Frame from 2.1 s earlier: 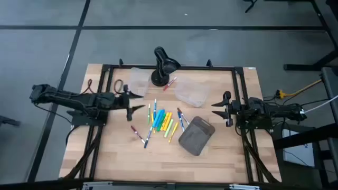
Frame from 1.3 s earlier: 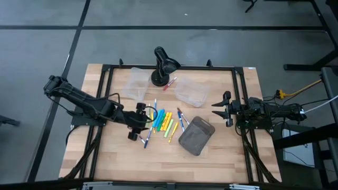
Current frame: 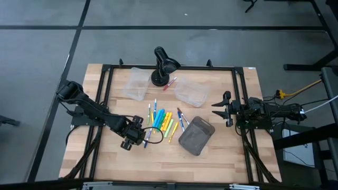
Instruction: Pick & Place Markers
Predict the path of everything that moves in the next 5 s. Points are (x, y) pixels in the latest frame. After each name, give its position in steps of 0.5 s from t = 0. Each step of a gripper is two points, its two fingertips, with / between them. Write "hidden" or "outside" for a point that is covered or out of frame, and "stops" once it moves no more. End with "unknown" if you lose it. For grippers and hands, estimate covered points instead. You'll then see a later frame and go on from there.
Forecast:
white marker with dark red cap: (138, 135) hidden hidden hidden (142, 130) (143, 127) (144, 121) (144, 111) (144, 99) (138, 82) (136, 79)
robot's left gripper: (140, 131)/(137, 138) (140, 130)/(136, 136) (138, 133)/(136, 136) (137, 135)/(136, 136) (138, 134)/(138, 135) (145, 128)/(145, 130) (150, 117)/(150, 119) (149, 107)/(149, 108) (149, 92)/(150, 93) (141, 75)/(142, 76) (138, 77)/(139, 78)

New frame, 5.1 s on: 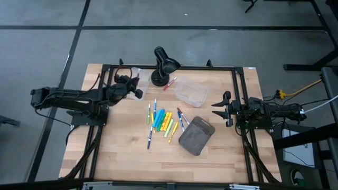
white marker with dark red cap: (136, 79) (135, 77) (134, 77) (133, 78) (131, 81) (131, 83) stops
robot's left gripper: (138, 78)/(138, 78) (137, 76)/(138, 76) (136, 78)/(137, 78) (135, 77)/(136, 78) (133, 78)/(136, 79) (140, 75)/(143, 77) (157, 86)/(157, 90) (158, 107)/(157, 111) (163, 116)/(163, 120) (163, 125)/(163, 128) (158, 138)/(159, 140)

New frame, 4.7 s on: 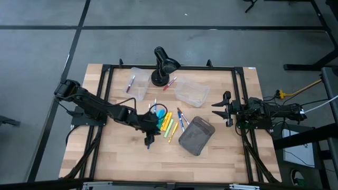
white marker with dark blue cap: (150, 138) (150, 138) (150, 138) (150, 138) (147, 136) (143, 134) (139, 132) (139, 119) (138, 102) (136, 90) (132, 79)
white marker with green cap: (149, 114) (149, 114) (149, 114) (149, 114) (149, 114) (149, 114) (148, 114) (141, 110) hidden hidden (136, 105)
robot's left gripper: (160, 132)/(160, 135) (159, 134)/(160, 136) (150, 139)/(153, 142) (147, 137)/(150, 139) (147, 136)/(150, 139) (142, 135)/(144, 136) (135, 131)/(136, 132) (140, 119)/(141, 120) (140, 102)/(141, 102) (137, 89)/(138, 90) (131, 79)/(132, 80)

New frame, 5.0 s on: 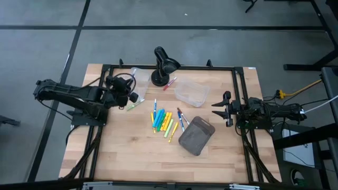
white marker with dark blue cap: (132, 79) (134, 75) (136, 74) (137, 75) (137, 78) (137, 78) (137, 79) (138, 82) (141, 85) (145, 86) (146, 87)
robot's left gripper: (131, 79)/(132, 80) (134, 76)/(135, 76) (137, 74)/(137, 75) (137, 77)/(138, 77) (136, 80)/(137, 80) (136, 80)/(137, 80) (136, 80)/(137, 81) (135, 80)/(137, 81) (135, 80)/(137, 81) (138, 78)/(140, 79) (148, 81)/(150, 82)

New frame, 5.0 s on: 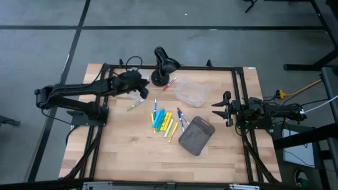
robot's left gripper: (148, 81)/(150, 82) (157, 95)/(158, 98) (154, 111)/(154, 113) (145, 118)/(145, 120) (136, 116)/(137, 119) (135, 109)/(137, 113) (134, 105)/(137, 110) (132, 104)/(135, 108) (133, 102)/(136, 106) (133, 105)/(135, 108) (134, 105)/(136, 108)

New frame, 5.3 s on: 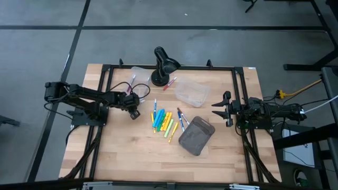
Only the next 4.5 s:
white marker with green cap: (136, 106) (137, 107) (139, 109) (145, 104) (149, 99) (149, 95) (148, 91) (142, 83) (134, 74) (133, 73)
robot's left gripper: (134, 107)/(136, 109) (136, 109)/(136, 110) (138, 110)/(138, 111) (145, 106)/(146, 107) (150, 99)/(150, 99) (149, 94)/(150, 95) (149, 92)/(149, 93) (143, 79)/(143, 80) (134, 73)/(135, 74) (134, 73)/(135, 74)

